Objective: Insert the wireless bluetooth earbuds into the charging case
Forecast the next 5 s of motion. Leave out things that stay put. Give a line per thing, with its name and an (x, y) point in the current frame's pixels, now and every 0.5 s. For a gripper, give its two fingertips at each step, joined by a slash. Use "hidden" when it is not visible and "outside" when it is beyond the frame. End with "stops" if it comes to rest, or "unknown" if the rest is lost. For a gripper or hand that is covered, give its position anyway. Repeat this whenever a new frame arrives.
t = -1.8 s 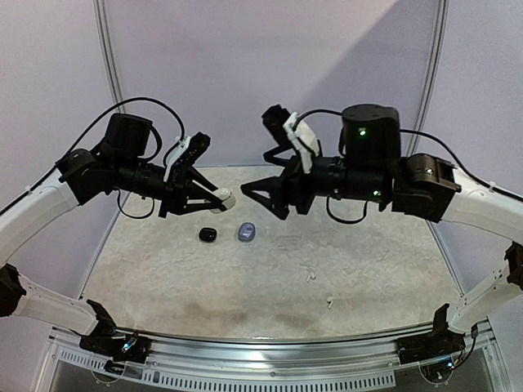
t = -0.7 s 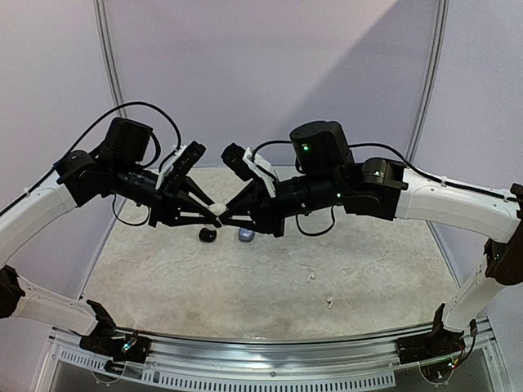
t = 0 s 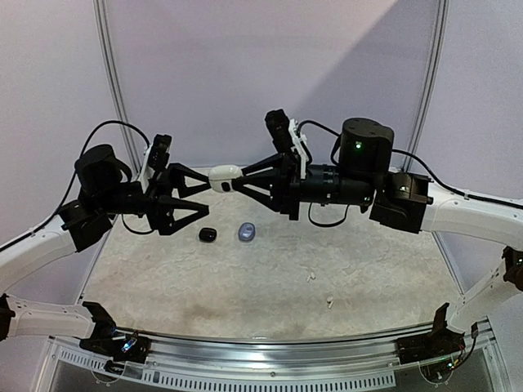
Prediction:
white charging case: (225, 178) (220, 166) (218, 164) (219, 167) (219, 168) (221, 173) (224, 184) (227, 193) (229, 201) (227, 199) (223, 194)
robot's left gripper: (213, 183)/(207, 210) (214, 169)/(210, 183) (217, 172)/(214, 183) (219, 174)/(217, 183) (220, 176)/(218, 182) (222, 180)/(221, 189) (224, 188)/(224, 198) (225, 196)/(225, 206) (226, 207)/(225, 217) (224, 206)/(225, 214) (221, 202)/(223, 209)
robot's right gripper: (234, 184)/(236, 177) (228, 172)/(231, 165) (227, 168)/(230, 161) (227, 173)/(230, 166) (228, 174)/(231, 167) (225, 189)/(240, 162) (222, 190)/(237, 163) (224, 195)/(238, 170) (225, 188)/(242, 166) (217, 170)/(237, 151) (304, 217)/(327, 215)

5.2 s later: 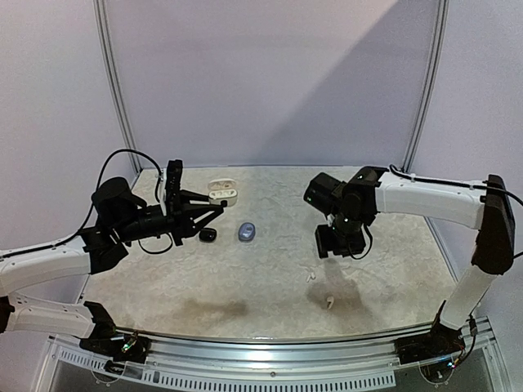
white charging case: (222, 193) (222, 193) (222, 194) (222, 193) (217, 186) stops
white earbud: (329, 302) (329, 302) (330, 301) (330, 302) hidden (222, 173) (222, 177) (221, 179) (220, 179) (220, 182) hidden
robot's left gripper: (220, 201)/(222, 208) (219, 202)/(221, 208) (219, 202)/(221, 209) (219, 203)/(221, 209) (215, 193)/(218, 201) stops
robot's right gripper: (321, 256)/(342, 254) (322, 293)/(338, 291) (325, 300)/(334, 298) (327, 300)/(333, 299) (262, 213)/(267, 211) (223, 164)/(227, 159) (221, 173)/(225, 167) (222, 176)/(226, 170) (220, 180)/(225, 171) (219, 182)/(224, 172) (212, 174)/(227, 151)

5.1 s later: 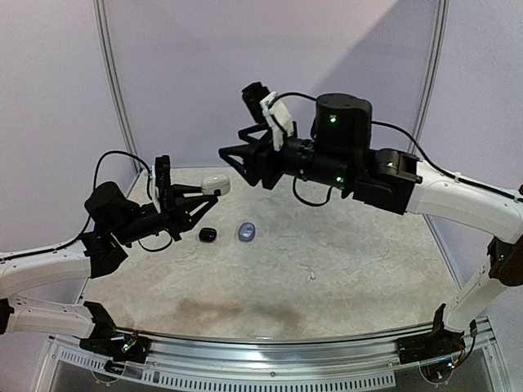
white charging case: (216, 185) (219, 198) (221, 206) (221, 210) (221, 212) (221, 211) (221, 208) stops
robot's left gripper: (213, 190)/(215, 196) (217, 202)/(218, 209) (219, 208)/(220, 218) (220, 211)/(220, 221) (220, 212)/(221, 223) (220, 212)/(221, 222) (220, 211)/(220, 219) stops
robot's right gripper: (221, 152)/(240, 134) (222, 205)/(240, 166) (222, 215)/(237, 174) (223, 217)/(237, 177) (223, 218)/(238, 178) (222, 216)/(236, 179) (223, 215)/(229, 189) (227, 210)/(230, 195) (228, 211)/(229, 202) (227, 209)/(229, 199) (223, 209)/(229, 188)

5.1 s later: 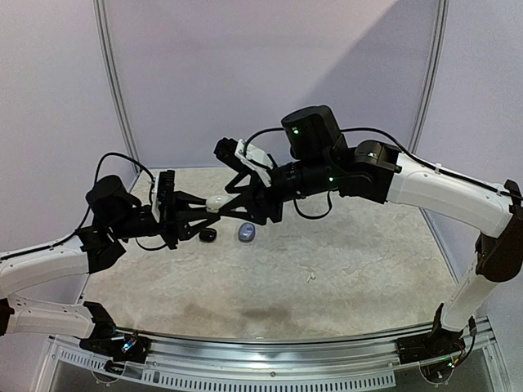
white charging case: (220, 205) (225, 215) (220, 206) (216, 196) (212, 189) stops
white earbud: hidden (231, 216) (227, 206) (222, 195) (218, 186) stops
robot's left gripper: (219, 207)/(219, 217) (221, 217)/(221, 227) (218, 208)/(220, 215) (212, 196)/(215, 201) stops
robot's right gripper: (223, 209)/(229, 188) (221, 195)/(229, 175) (217, 177)/(229, 157) (279, 162)/(302, 160) (299, 252)/(320, 250) (305, 276)/(323, 274) (309, 277)/(327, 275) (310, 278)/(329, 274) (310, 272)/(321, 271) (310, 274)/(317, 274) (311, 275)/(317, 274)

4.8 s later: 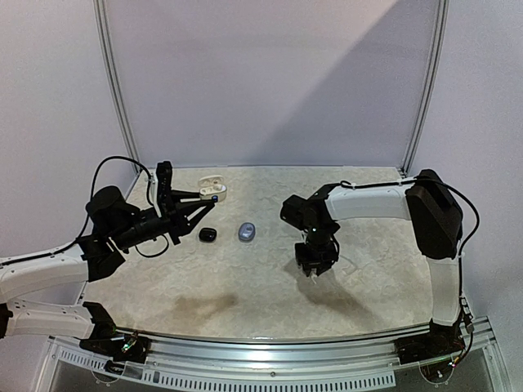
white charging case: (212, 189) (212, 189) (204, 177) (201, 172) (200, 170) (200, 169) (200, 168) (200, 167) (204, 176) (220, 214) (224, 212)
white earbud: (218, 187) (218, 187) (211, 175) hidden hidden hidden hidden hidden hidden hidden hidden
white earbud: (314, 277) (314, 278) (275, 183) (216, 160) (197, 157) (195, 163) (194, 170) hidden hidden hidden hidden
robot's left gripper: (209, 196)/(212, 202) (209, 197)/(212, 203) (202, 184)/(207, 190) (199, 177)/(204, 183) (200, 177)/(205, 183) (199, 175)/(204, 180) (199, 175)/(204, 180) (199, 175)/(204, 180) (199, 179)/(204, 183) (213, 213)/(215, 223) (216, 214)/(218, 223)
robot's right gripper: (309, 275)/(318, 274) (312, 275)/(317, 275) (271, 180)/(276, 181) (205, 136)/(210, 135) (194, 143)/(199, 142) (192, 153)/(197, 152) (192, 161)/(197, 159) (189, 166)/(201, 161) (185, 171)/(210, 157) (221, 132)/(247, 126) (273, 217)/(300, 214)

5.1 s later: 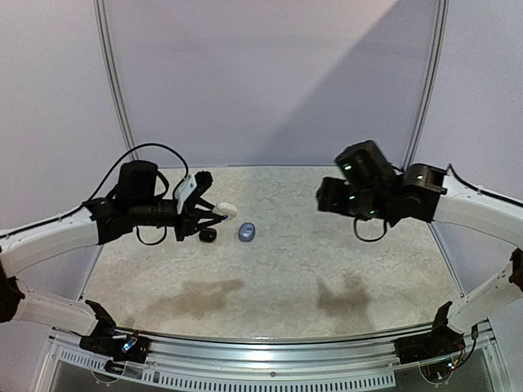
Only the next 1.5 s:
white charging case: (226, 212) (212, 224) (204, 237) (196, 251)
robot's left gripper: (217, 211)/(220, 218) (198, 245)/(201, 241) (179, 260)/(195, 245) (122, 184)/(149, 184)
robot's right gripper: (317, 196)/(344, 201) (351, 229)/(383, 239) (343, 216)/(375, 226) (405, 178)/(428, 195)

